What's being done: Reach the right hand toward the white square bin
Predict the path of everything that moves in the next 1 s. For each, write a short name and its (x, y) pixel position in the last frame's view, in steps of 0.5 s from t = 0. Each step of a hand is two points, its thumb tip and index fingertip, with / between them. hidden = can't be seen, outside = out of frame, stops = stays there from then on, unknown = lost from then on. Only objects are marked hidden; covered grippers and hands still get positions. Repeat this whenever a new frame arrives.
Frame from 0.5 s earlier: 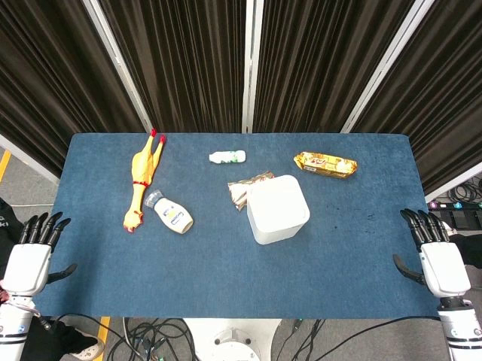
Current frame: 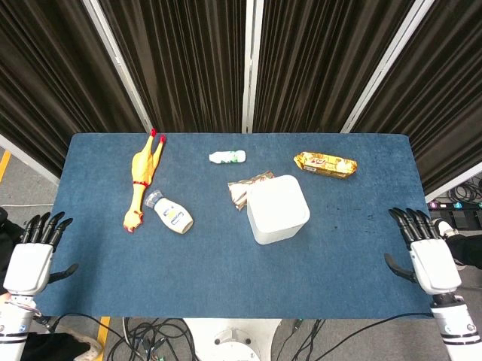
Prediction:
right robot hand: (386, 254)/(389, 211) (316, 236)/(300, 204) (291, 234)/(276, 212)

